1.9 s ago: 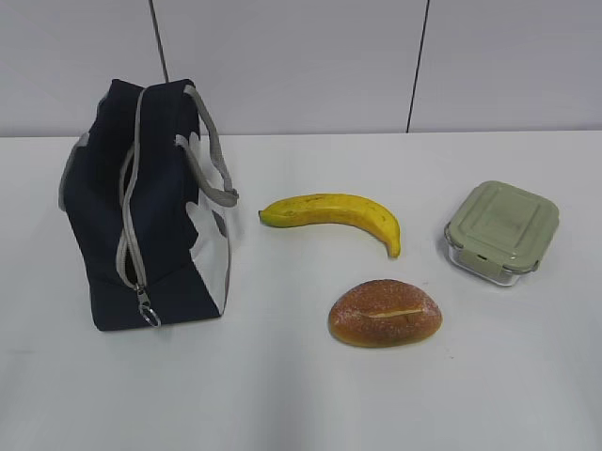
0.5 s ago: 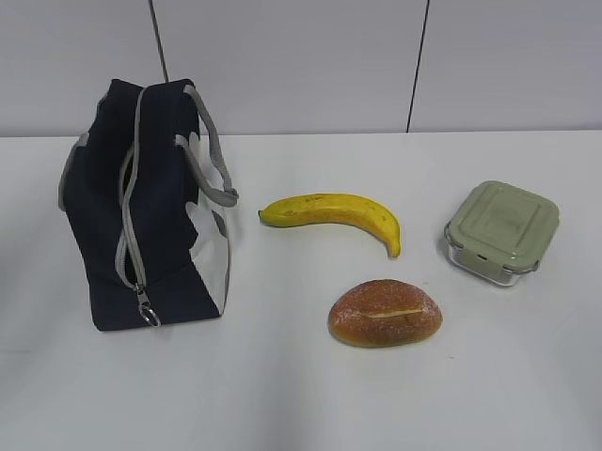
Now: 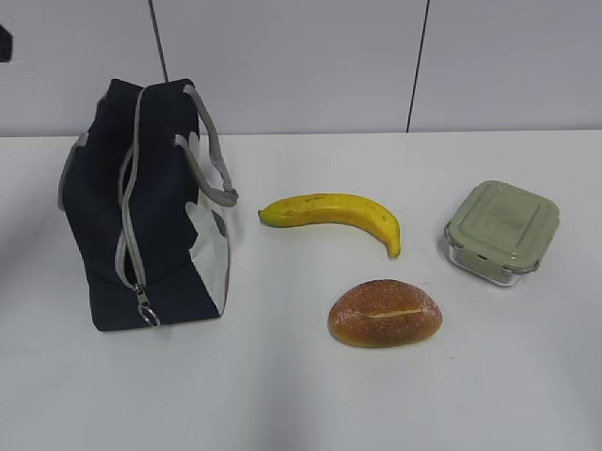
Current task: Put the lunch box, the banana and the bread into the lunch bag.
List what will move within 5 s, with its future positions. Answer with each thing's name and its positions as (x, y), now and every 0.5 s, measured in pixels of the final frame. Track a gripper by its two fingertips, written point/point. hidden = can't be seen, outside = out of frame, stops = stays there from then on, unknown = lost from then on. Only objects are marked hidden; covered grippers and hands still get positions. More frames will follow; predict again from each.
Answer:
robot's left gripper: outside/(7, 57) (66, 106)/(104, 88) (90, 133)/(121, 120) (95, 131)/(117, 122) (111, 130)/(111, 130) (127, 122)/(127, 122) stops
robot's right gripper: outside outside outside outside outside outside outside outside outside (525, 203)/(582, 223) (555, 193)/(597, 223)

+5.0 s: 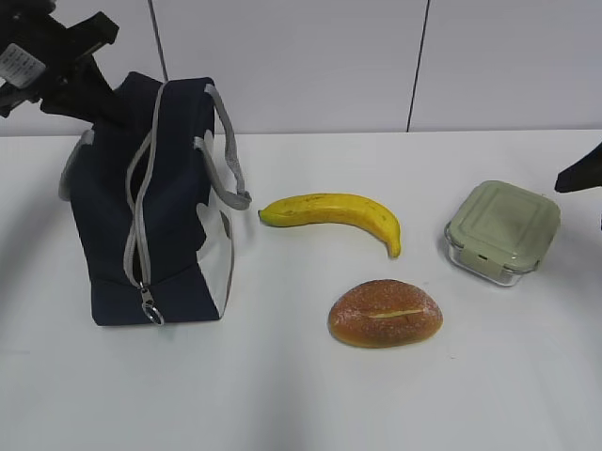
navy lunch bag: (154, 205) (153, 206) (152, 206) (152, 206) (154, 206) (157, 205) (163, 201) (170, 195) (171, 196) (177, 197) (177, 198)
lunch box with green lid: (501, 232) (501, 232) (501, 232) (495, 231) (489, 220) (481, 201) (403, 107) (288, 50) (212, 99) (233, 145) (206, 166)
robot's left gripper: (127, 123)/(127, 123) (127, 123)/(127, 123) (127, 125)/(127, 125) (127, 127)/(127, 127) (127, 127)/(127, 127) (132, 123)/(132, 123) (143, 113)/(143, 113) (149, 106)/(149, 106) (150, 105)/(150, 105) stops
robot's right gripper: (560, 192)/(600, 223) (545, 226)/(574, 257) (520, 238)/(541, 269) (514, 234)/(529, 259) (512, 233)/(524, 255) (505, 214)/(515, 236) (430, 90)/(441, 116) outside/(322, 25) (232, 83)/(258, 109) (247, 128)/(276, 142) (195, 160)/(229, 168)

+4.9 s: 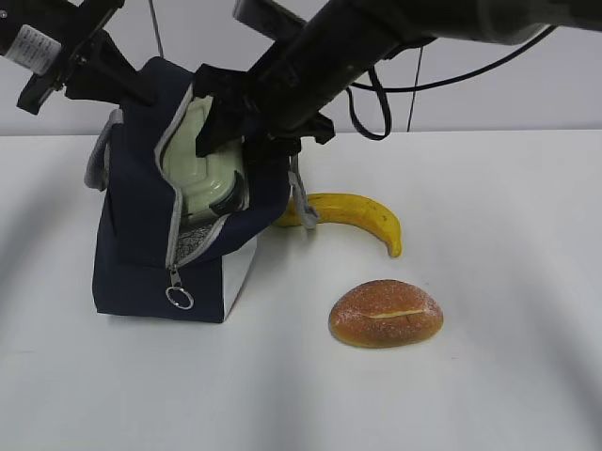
navy lunch bag: (177, 197) (176, 198) (174, 199) (173, 198) (165, 201) (156, 205) (153, 207) (152, 207) (152, 207) (154, 206) (162, 202)
lunch box with green lid: (209, 160) (192, 196) (182, 221) (179, 228) (172, 234) (165, 237) (161, 239) (161, 239) (161, 239) (162, 238) (169, 235)
yellow banana: (336, 213) (336, 213) (336, 213) (336, 213) (336, 213) (336, 213) (336, 213) (337, 213) (341, 210) (366, 133) (341, 44)
robot's left gripper: (154, 102)/(154, 102) (154, 102)/(154, 102) (150, 109)/(150, 109) (152, 111)/(152, 111) (144, 120)/(144, 120) (134, 126)/(134, 126) (133, 127)/(133, 127) (132, 128)/(132, 128) (132, 128)/(132, 128) (132, 128)/(132, 128) (139, 120)/(139, 120)
robot's right gripper: (203, 150)/(237, 158) (173, 191)/(207, 196) (165, 207)/(205, 212) (205, 122)/(247, 119) (304, 113)/(339, 99) (344, 178)/(361, 150) (349, 217)/(361, 189) (351, 220)/(363, 193) (355, 222)/(362, 205) (396, 154)/(407, 137) (350, 51)/(374, 49)

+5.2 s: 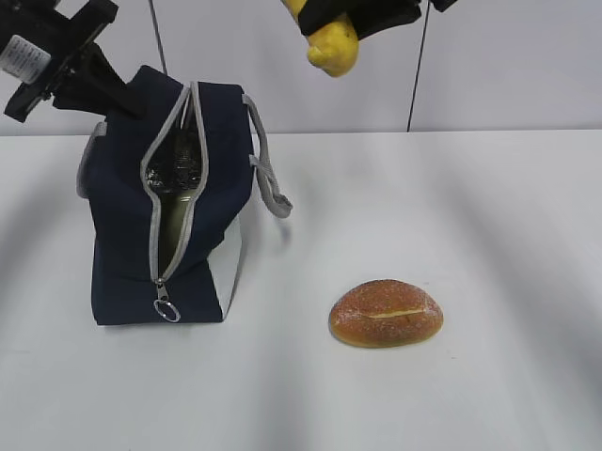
yellow banana: (316, 17) (210, 75) (230, 157) (215, 176) (196, 196) stops
robot's right gripper: (309, 27)/(335, 37) (220, 108)/(247, 120) (235, 177)/(261, 185) (200, 174)/(228, 178) (176, 188)/(222, 187) (205, 124)/(252, 110) (288, 173)/(326, 142) (411, 282)/(437, 240) (412, 295)/(424, 241) (396, 331)/(400, 275) (388, 345)/(388, 300)

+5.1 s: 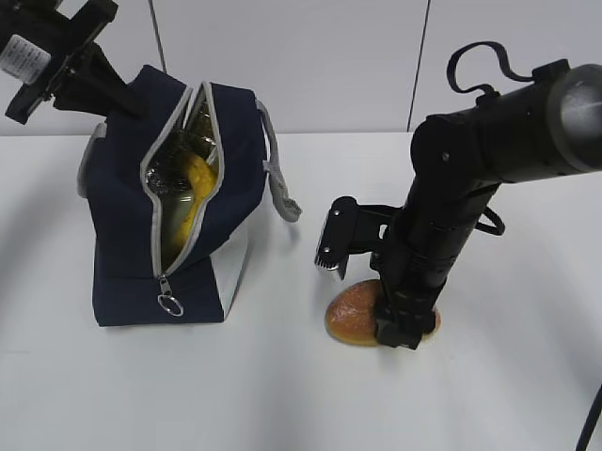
navy lunch bag: (170, 199) (170, 199) (170, 199) (173, 200) (174, 200) (172, 199) (171, 199) (174, 197) (198, 179) (224, 163) (262, 158)
yellow banana: (195, 199) (195, 199) (195, 199) (197, 202) (199, 206) (199, 203) (199, 198) (201, 196) (219, 178) (239, 162) (276, 167)
brown bread roll: (382, 313) (393, 237) (291, 143) (213, 133) (193, 183) (175, 198) (167, 200) (170, 199) (195, 189) (223, 179) (261, 178)
robot's left gripper: (143, 116)/(143, 116) (143, 116)/(143, 116) (143, 116)/(143, 116) (143, 115)/(143, 115) (144, 115)/(144, 115) (144, 115)/(144, 115) (144, 115)/(144, 115) (144, 115)/(144, 115) (144, 115)/(144, 115) (200, 97)/(200, 97) (233, 89)/(233, 89)
robot's right gripper: (387, 340)/(387, 300) (403, 273)/(405, 241) (286, 147)/(309, 129) (186, 137)/(217, 142) (166, 192)/(207, 191) (152, 167)/(199, 158) (242, 121)/(277, 118) (254, 140)/(283, 141) (247, 153)/(250, 153) (270, 77)/(270, 77) (309, 98)/(310, 98)

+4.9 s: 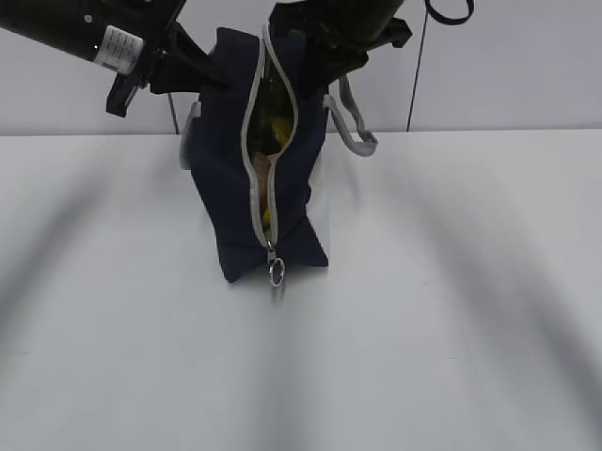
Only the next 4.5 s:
navy lunch bag: (261, 156) (267, 169) (268, 174) stops
robot's left gripper: (231, 86)/(231, 86) (240, 100)/(240, 100) (234, 110)/(239, 104) (184, 94)/(203, 65) (85, 64)/(114, 43) (19, 97)/(51, 81) (14, 134)/(48, 121) (19, 122)/(52, 108) (19, 117)/(53, 103) (19, 116)/(53, 102)
robot's right gripper: (307, 88)/(307, 88) (310, 106)/(311, 106) (299, 113)/(307, 113) (294, 72)/(338, 70) (326, 85)/(375, 66) (367, 152)/(415, 121) (381, 236)/(429, 206) (378, 222)/(426, 194) (335, 250)/(377, 222) (296, 293)/(323, 267)

